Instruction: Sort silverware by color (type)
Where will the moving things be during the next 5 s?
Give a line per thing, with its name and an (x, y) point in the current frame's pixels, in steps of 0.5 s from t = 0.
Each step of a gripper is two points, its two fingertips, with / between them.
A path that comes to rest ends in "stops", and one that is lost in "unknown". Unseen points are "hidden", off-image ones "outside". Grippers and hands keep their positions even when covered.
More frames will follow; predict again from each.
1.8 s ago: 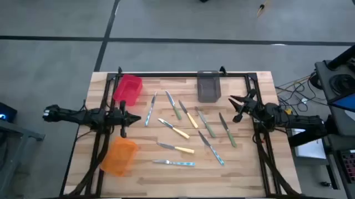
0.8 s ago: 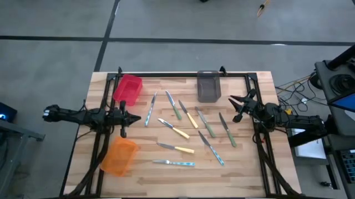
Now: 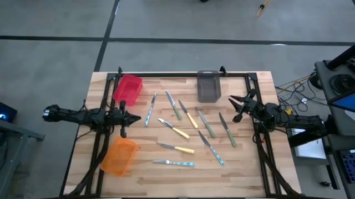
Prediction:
robot's left gripper: (141, 118)/(141, 118) (141, 118)/(141, 118) (141, 118)/(141, 118) (141, 118)/(141, 118) (141, 118)/(141, 118) (141, 117)/(141, 117) (139, 111)/(139, 111) (137, 107)/(137, 107) (142, 106)/(142, 106) (149, 110)/(149, 110) (155, 112)/(155, 112)
robot's right gripper: (226, 101)/(227, 98) (226, 101)/(227, 98) (226, 101)/(227, 98) (226, 101)/(227, 98) (226, 101)/(227, 98) (226, 101)/(227, 98) (226, 97)/(227, 95) (219, 93)/(220, 91) (209, 93)/(211, 92) (192, 104)/(194, 102) (190, 115)/(192, 114)

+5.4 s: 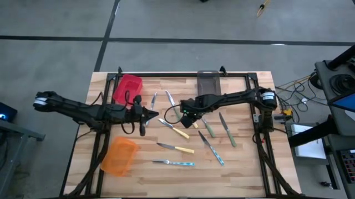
yellow-handled knife: (189, 114) (189, 114) (189, 114) (189, 114) (189, 114) (189, 114) (188, 114) (188, 115) (187, 117) (186, 122) (186, 117)
robot's right gripper: (191, 118)/(193, 117) (189, 118)/(191, 116) (187, 115)/(189, 114) (187, 115)/(190, 112) (186, 116)/(190, 114) (187, 116)/(189, 115) (188, 115)/(189, 115) (187, 114)/(188, 114) (186, 119)/(187, 119) (186, 123)/(186, 123) (183, 119)/(184, 119)

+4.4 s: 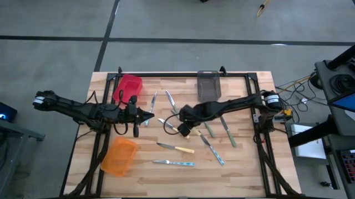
yellow-handled knife: (186, 123) (186, 118) (187, 112) (200, 95) (209, 85) (212, 84) (214, 83) (211, 86) (209, 87) stops
robot's right gripper: (186, 124)/(187, 123) (184, 120)/(184, 119) (185, 112)/(186, 112) (201, 95)/(201, 94) (213, 84)/(214, 84) (215, 84)/(215, 84) (213, 84)/(214, 84) (213, 89)/(214, 88) (209, 88)/(210, 87) stops

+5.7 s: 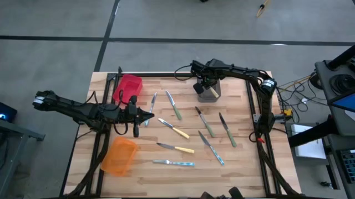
robot's left gripper: (154, 115)/(154, 115) (154, 115)/(154, 115) (154, 115)/(154, 115) (154, 115)/(154, 115) (154, 115)/(154, 115) (157, 117)/(157, 117) (158, 124)/(158, 124) (150, 119)/(150, 119) (152, 119)/(152, 119) (153, 116)/(153, 116) (151, 113)/(151, 113)
robot's right gripper: (208, 86)/(209, 86) (209, 88)/(210, 88) (208, 89)/(210, 87) (207, 87)/(209, 86) (202, 86)/(204, 85) (196, 99)/(197, 97) (196, 103)/(197, 101) (196, 102)/(196, 100) (196, 101)/(197, 99) (196, 104)/(197, 102) (198, 104)/(199, 102)

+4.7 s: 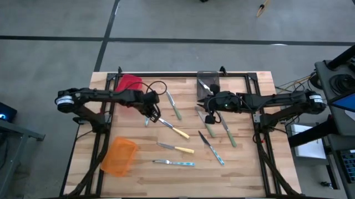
blue-handled knife: (151, 110) (151, 110) (151, 110) (151, 110) (152, 110) (154, 109) (155, 110) (146, 120) (122, 146) (110, 158) (111, 159)
robot's left gripper: (152, 114)/(152, 114) (151, 111)/(151, 111) (149, 111)/(151, 112) (149, 111)/(153, 114) (150, 112)/(153, 114) (152, 112)/(152, 113) (154, 110)/(154, 110) (143, 123)/(143, 123) (117, 155)/(117, 155) (106, 161)/(106, 162) (109, 163)/(109, 163)

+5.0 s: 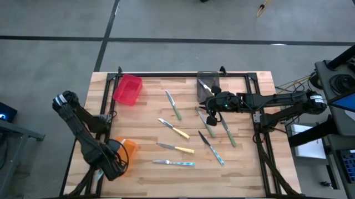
robot's left gripper: (109, 163)/(109, 163) (115, 161)/(115, 161) (116, 160)/(117, 160) (116, 159)/(117, 160) (116, 159)/(117, 160) (116, 160)/(118, 160) (136, 151)/(137, 153) (140, 133)/(140, 135) (118, 150)/(119, 152) (118, 154)/(121, 158) (117, 156)/(120, 161)
robot's right gripper: (199, 107)/(199, 105) (199, 107)/(199, 105) (199, 107)/(199, 105) (199, 107)/(199, 105) (199, 107)/(199, 105) (199, 107)/(199, 105) (198, 108)/(199, 106) (192, 116)/(193, 114) stops

